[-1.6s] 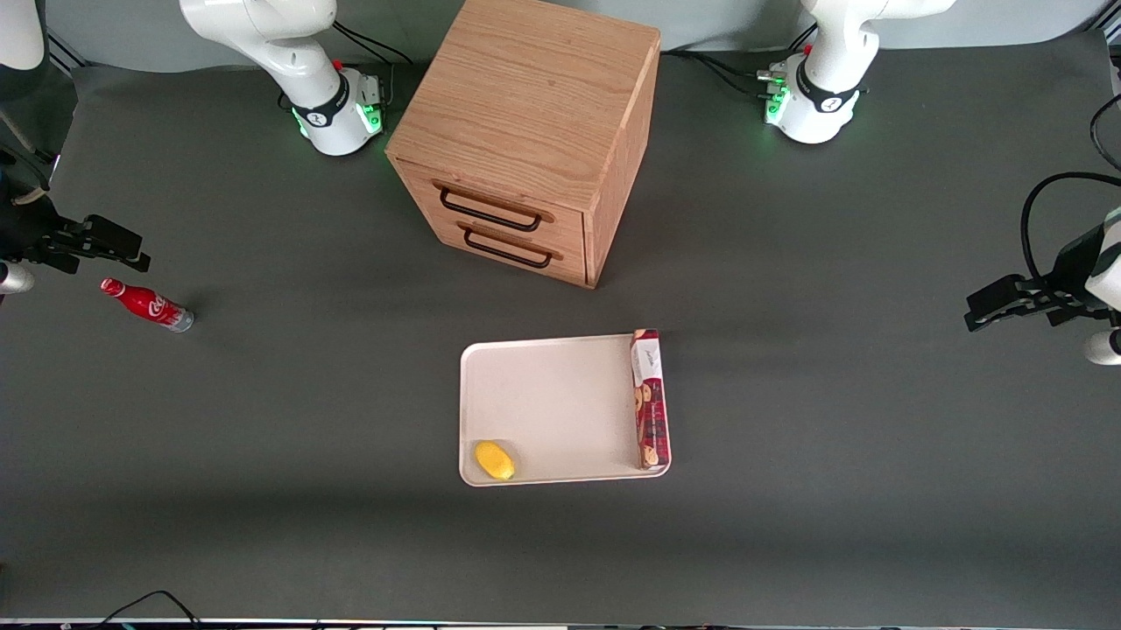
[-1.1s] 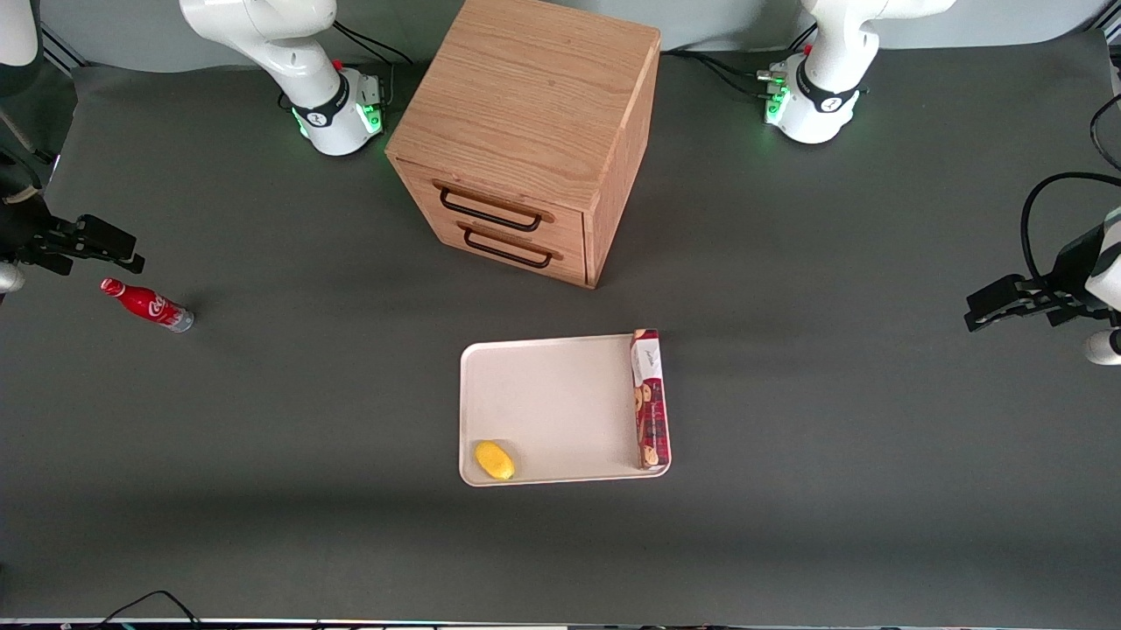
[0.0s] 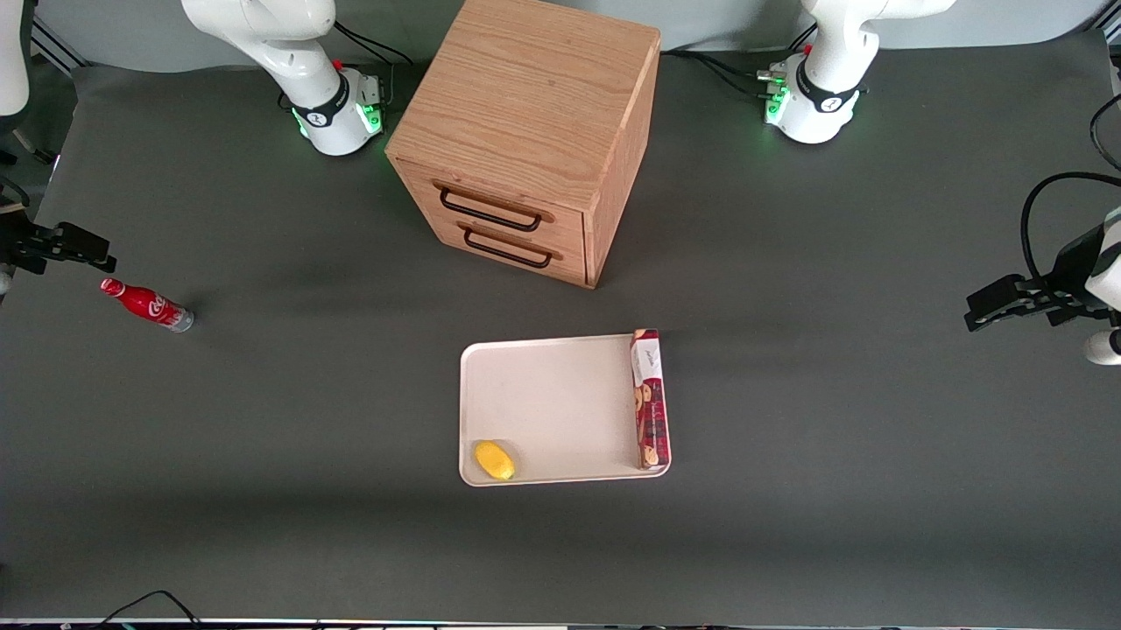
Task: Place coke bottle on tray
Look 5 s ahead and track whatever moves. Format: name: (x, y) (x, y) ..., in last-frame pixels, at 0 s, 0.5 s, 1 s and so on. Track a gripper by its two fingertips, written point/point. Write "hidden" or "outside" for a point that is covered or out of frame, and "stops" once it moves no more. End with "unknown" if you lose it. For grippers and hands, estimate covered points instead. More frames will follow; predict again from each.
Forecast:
gripper: (47, 268)/(111, 267) (56, 260)/(111, 260) (64, 263)/(113, 260) (88, 287)/(133, 281) (91, 293)/(136, 288) (95, 294)/(140, 289) (96, 293)/(141, 289) (100, 293)/(143, 288) (119, 292)/(141, 289) (121, 292)/(138, 290) (100, 298)/(117, 295)

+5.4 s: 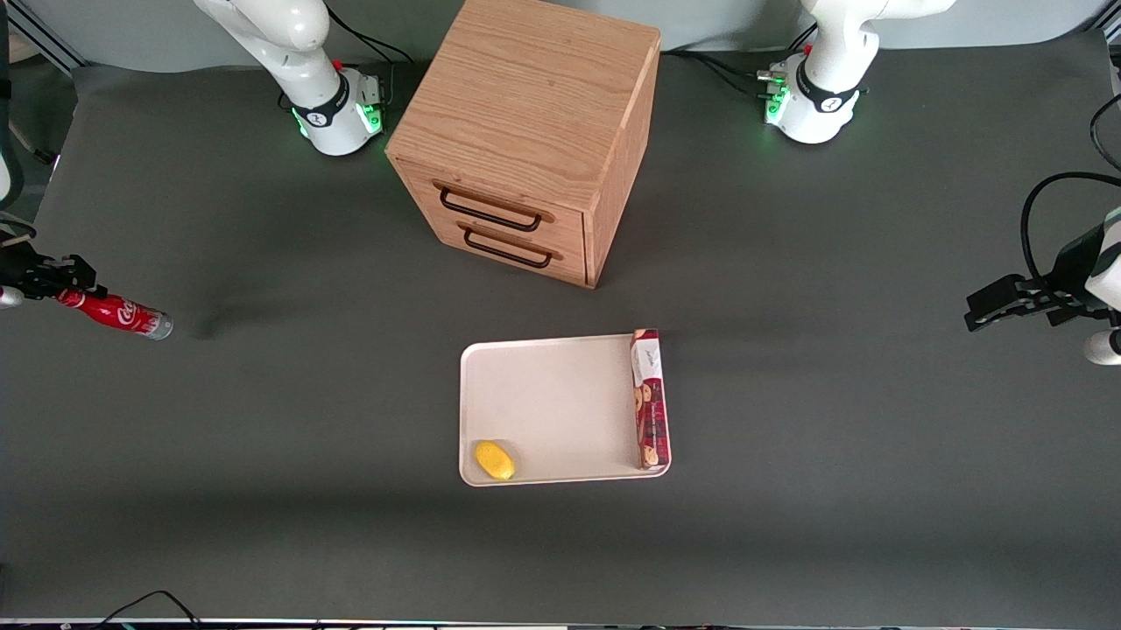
red coke bottle: (119, 315) (121, 323) (185, 340) (290, 340) (390, 334) (452, 357) (478, 376) (476, 389) stops
gripper: (86, 300)/(104, 296) (72, 307)/(92, 301) (147, 327)/(168, 324) (267, 315)/(289, 317) (375, 307)/(396, 313) (443, 335)/(462, 342) (460, 357)/(478, 365) (460, 369)/(477, 377) (455, 368)/(480, 380) (444, 362)/(489, 384) (395, 362)/(449, 372)

